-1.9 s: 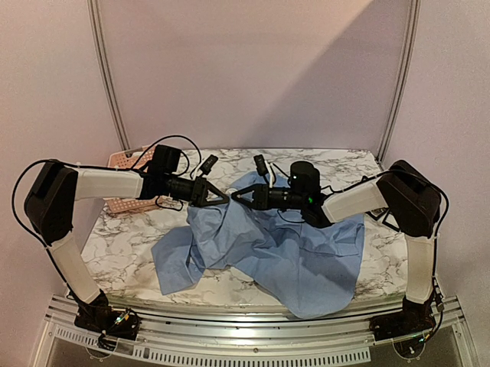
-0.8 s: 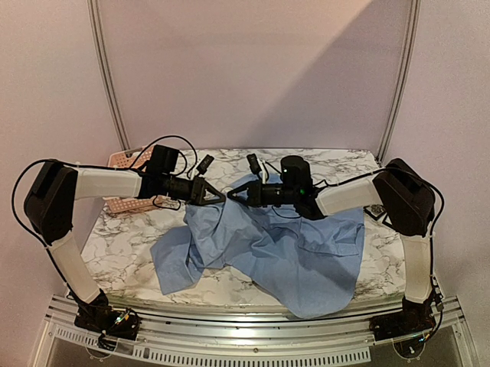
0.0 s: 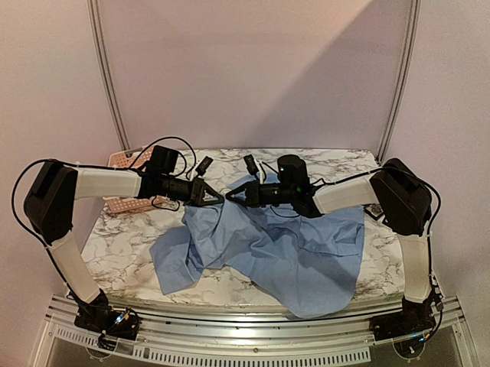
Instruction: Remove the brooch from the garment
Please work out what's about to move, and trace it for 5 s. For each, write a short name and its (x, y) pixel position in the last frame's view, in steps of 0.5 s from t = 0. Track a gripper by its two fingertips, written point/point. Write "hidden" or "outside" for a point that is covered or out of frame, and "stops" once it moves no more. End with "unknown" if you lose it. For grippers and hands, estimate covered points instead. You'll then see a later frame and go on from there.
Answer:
robot's right gripper: (228, 196)/(229, 197) (229, 201)/(231, 201) (237, 190)/(242, 190) (237, 191)/(242, 191) (237, 190)/(240, 190) (233, 196)/(235, 195) stops

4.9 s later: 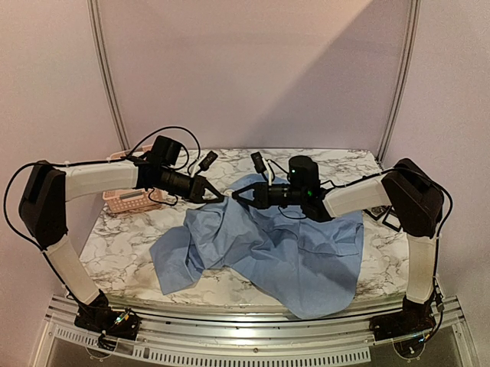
round brooch: (230, 195) (237, 191) (243, 187) (261, 171) (281, 165) (292, 168) (289, 168) (281, 170) (270, 178) (261, 183) (257, 183)
blue shirt: (268, 243) (267, 242) (266, 241) (265, 233) (262, 224) (255, 215) stops
robot's left gripper: (222, 199)/(222, 199) (218, 195)/(219, 195) (216, 193)/(216, 193) (211, 171)/(211, 171) (220, 151)/(220, 151) (199, 145)/(215, 143) (173, 112)/(193, 114) (232, 175)/(239, 179) (250, 187)/(252, 189) (252, 193)/(254, 194) (253, 193)/(254, 193)
robot's right gripper: (235, 195)/(235, 195) (240, 195)/(240, 195) (246, 187)/(246, 187) (265, 169)/(265, 169) (285, 164)/(285, 164) (298, 168)/(298, 168) (297, 169)/(297, 169) (282, 174)/(283, 174) (270, 177)/(270, 177) (265, 181)/(265, 181) (261, 181)/(261, 181)

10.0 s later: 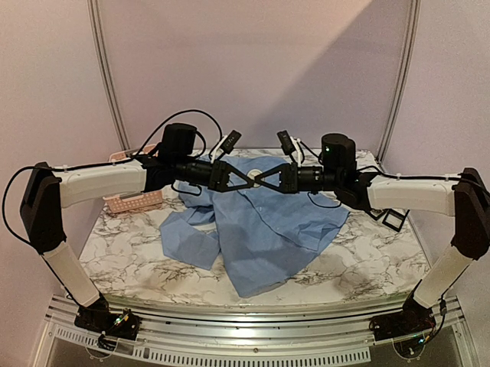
round brooch: (255, 178) (257, 180) (257, 184) (257, 188) (256, 189) (256, 190) (256, 190) (261, 185) hidden hidden (393, 216)
robot's left gripper: (253, 185)/(253, 185) (255, 186)/(255, 186) (253, 194)/(253, 194) (253, 194)/(253, 194) (253, 195)/(254, 195) (254, 195)/(254, 195) (253, 196)/(253, 196) (248, 194)/(254, 196) (170, 143)/(195, 143) (135, 150)/(161, 146) (130, 151)/(156, 145)
robot's right gripper: (257, 178)/(258, 179) (260, 180)/(261, 180) (262, 167)/(266, 168) (263, 178)/(267, 178) (260, 184)/(262, 184) (260, 186)/(260, 186) (259, 188)/(259, 188) (261, 184)/(262, 184) (319, 173)/(319, 173) (376, 199)/(376, 199) (393, 210)/(393, 210)

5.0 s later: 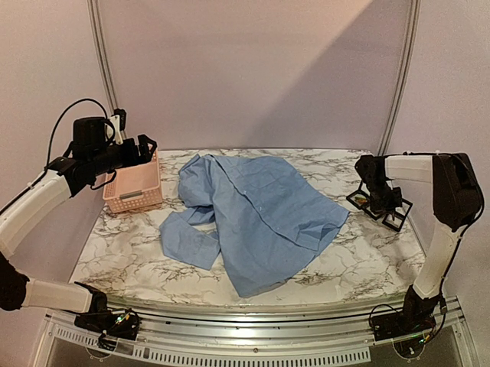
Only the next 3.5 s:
robot's left gripper: (130, 151)/(156, 145) (132, 153)/(156, 146) (132, 153)/(157, 146) (134, 154)/(158, 147) (134, 154)/(158, 147) (132, 155)/(157, 148) (112, 175)/(136, 163) (92, 189)/(117, 178)
robot's right gripper: (393, 210)/(393, 210) (397, 213)/(397, 213) (398, 215)/(398, 215) (394, 215)/(398, 214) (384, 213)/(401, 209) (368, 197)/(394, 197) (361, 169)/(385, 176) (377, 168)/(400, 175)

